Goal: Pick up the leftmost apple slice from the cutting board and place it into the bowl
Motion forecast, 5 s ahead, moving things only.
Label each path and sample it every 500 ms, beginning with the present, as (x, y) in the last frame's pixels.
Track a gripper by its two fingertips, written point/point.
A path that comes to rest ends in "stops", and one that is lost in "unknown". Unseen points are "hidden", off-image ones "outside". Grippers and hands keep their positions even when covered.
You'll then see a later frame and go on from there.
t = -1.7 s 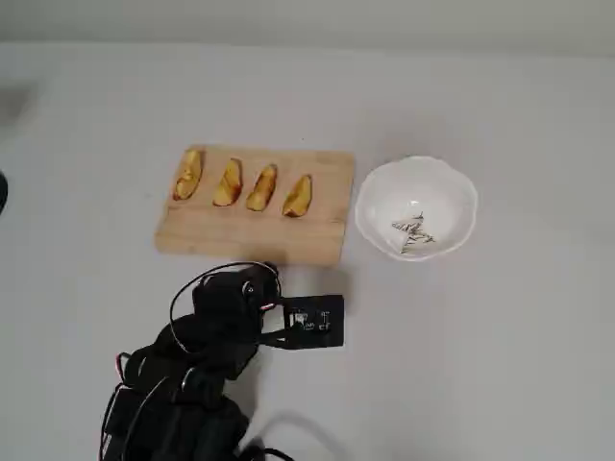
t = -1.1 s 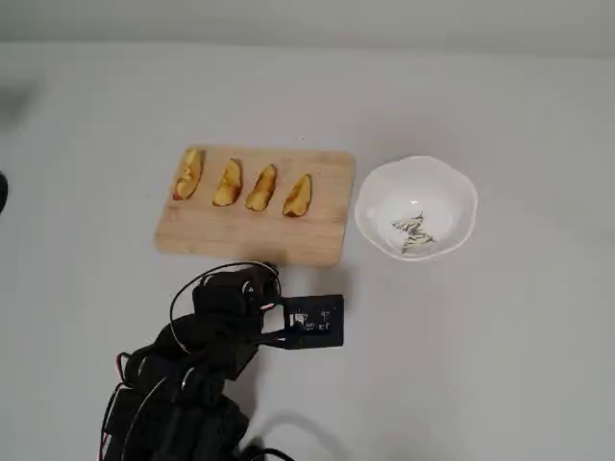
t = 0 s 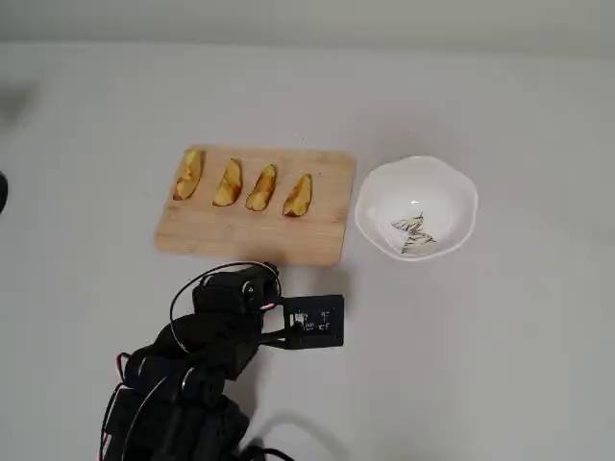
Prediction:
apple slice: (188, 175) (188, 175) (188, 175) (188, 175) (189, 175) (187, 167) (174, 132) (303, 153) (399, 193) (405, 217) (405, 217)
black robot gripper: (272, 269)/(263, 267) (239, 250)/(228, 244) (205, 232)/(193, 222) (181, 212)/(166, 198) (190, 192)/(170, 177) (192, 179)/(176, 169) (174, 144)/(161, 132) (295, 162)/(298, 147) (383, 189)/(397, 169) (324, 176)/(338, 154) (119, 192)/(120, 179)

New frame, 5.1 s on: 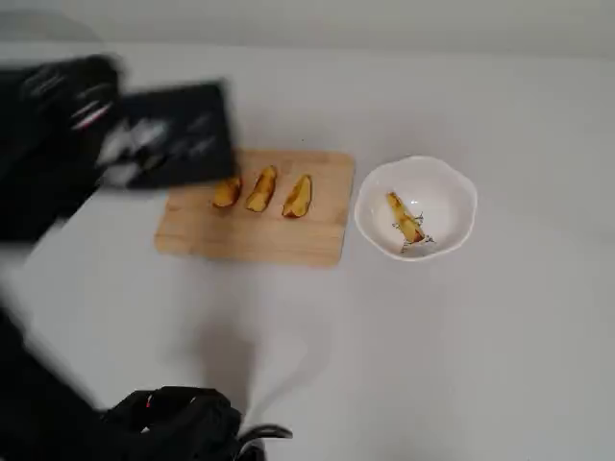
black robot gripper: (60, 217)/(60, 206) (163, 338)/(150, 339) (212, 287)/(201, 286) (254, 255)/(245, 252) (263, 284)/(254, 282) stops

